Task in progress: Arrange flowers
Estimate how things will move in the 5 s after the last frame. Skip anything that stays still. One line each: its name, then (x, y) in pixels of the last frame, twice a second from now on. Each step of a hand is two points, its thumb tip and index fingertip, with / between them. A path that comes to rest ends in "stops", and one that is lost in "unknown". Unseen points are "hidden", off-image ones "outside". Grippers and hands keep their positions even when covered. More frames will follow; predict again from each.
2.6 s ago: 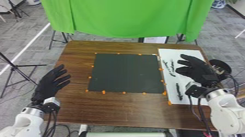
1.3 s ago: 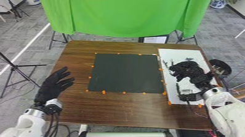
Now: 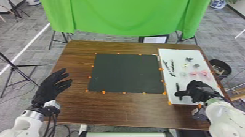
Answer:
short dark green leafy sprig: (179, 92) (179, 92) (179, 92) (181, 92) (180, 93) (178, 87) (162, 75) (134, 68) (119, 70) (120, 75) (124, 82)
left hand: (71, 84)/(72, 80) (71, 84)/(72, 80) (71, 84)/(72, 80) (71, 84)/(72, 80) (71, 84)/(72, 80) (71, 83)/(72, 79) (66, 79)/(67, 75) (63, 76)/(64, 71) (64, 77)/(65, 72) (65, 78)/(65, 74) (65, 80)/(66, 75)
right hand: (175, 94)/(188, 87) (175, 94)/(186, 87) (175, 94)/(185, 87) (178, 95)/(183, 89) (175, 95)/(178, 90) (174, 87)/(179, 84) (158, 75)/(162, 72) (131, 69)/(134, 65) (117, 73)/(119, 68) (114, 78)/(122, 69) (122, 82)/(129, 73)

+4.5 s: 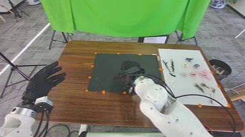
short dark green leafy sprig: (120, 75) (124, 82) (126, 82) (122, 83) (120, 83) (112, 83) (106, 84) (105, 84) stops
left hand: (65, 78)/(65, 74) (65, 80)/(66, 75) (65, 80)/(67, 75) (66, 80)/(67, 76) (67, 81)/(68, 76) (68, 80)/(70, 76) (72, 78)/(73, 74) (75, 76)/(76, 72) (76, 75)/(78, 71) (76, 76)/(77, 72) (74, 77)/(75, 73)
right hand: (114, 78)/(122, 69) (122, 82)/(129, 73) (124, 82)/(129, 76) (120, 84)/(123, 78) (117, 86)/(120, 79) (110, 87)/(113, 80) (104, 87)/(107, 80) (102, 86)/(105, 79) (101, 86)/(104, 79) (100, 87)/(104, 79) (100, 86)/(106, 77)

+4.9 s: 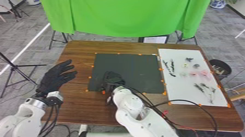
branched light green sprig: (206, 91) (206, 91) (206, 91) hidden hidden (206, 91) (206, 91) (206, 91) (198, 84) (190, 76) (176, 69)
left hand: (75, 76)/(77, 72) (69, 81)/(70, 76) (68, 83)/(69, 78) (68, 84)/(69, 80) stops
right hand: (100, 88)/(105, 79) (109, 77)/(118, 69) (141, 65)/(154, 58) (179, 70)/(190, 63) (195, 77)/(207, 70) (205, 84)/(216, 77) (204, 88)/(215, 81) (204, 92)/(214, 86) (196, 85)/(205, 79) (189, 77)/(196, 73) (177, 70)/(183, 67)

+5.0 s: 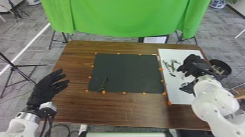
branched light green sprig: (176, 69) (143, 73) (127, 80) (123, 81) stops
left hand: (68, 85)/(69, 81) (69, 85)/(70, 81) (71, 85)/(72, 81) (73, 84)/(75, 80) (72, 85)/(73, 80) (71, 85)/(72, 81) stops
right hand: (177, 70)/(183, 67) (144, 75)/(149, 71) (127, 80)/(130, 75) (124, 82)/(127, 77) (127, 75)/(134, 69) (130, 68)/(142, 62) (151, 59)/(165, 55) (165, 64)/(174, 59) (169, 66)/(174, 61) (169, 67)/(174, 63) (170, 67)/(174, 64)

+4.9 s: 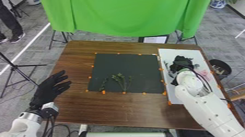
V-shaped dark green sprig: (170, 69) (170, 69) (170, 69) (172, 69) (170, 68) (167, 61) (157, 75) (149, 81) (145, 82) stops
right hand: (170, 68)/(173, 65) (169, 65)/(175, 61) (165, 69)/(173, 64) (165, 70)/(170, 65) (165, 69)/(170, 64) (161, 64)/(166, 60) (155, 72)/(160, 68) (147, 82)/(151, 77) (143, 84)/(147, 78) stops

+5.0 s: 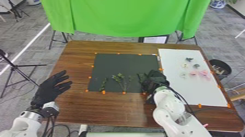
left hand: (71, 86)/(72, 82) (71, 87)/(72, 83) (71, 87)/(72, 83) (70, 87)/(71, 83) (69, 88)/(71, 83) (69, 88)/(71, 83) (69, 87)/(70, 83) (68, 86)/(70, 82) (68, 79)/(69, 76) (67, 78)/(69, 75) (69, 79)/(71, 75)
right hand: (142, 84)/(146, 78) (139, 83)/(147, 77) (146, 76)/(155, 72) (168, 73)/(174, 64) (181, 73)/(184, 63) (181, 78)/(183, 69) (180, 79)/(179, 72) (179, 80)/(175, 74) (138, 65)/(134, 58) (105, 75)/(101, 68) (91, 76)/(86, 70)

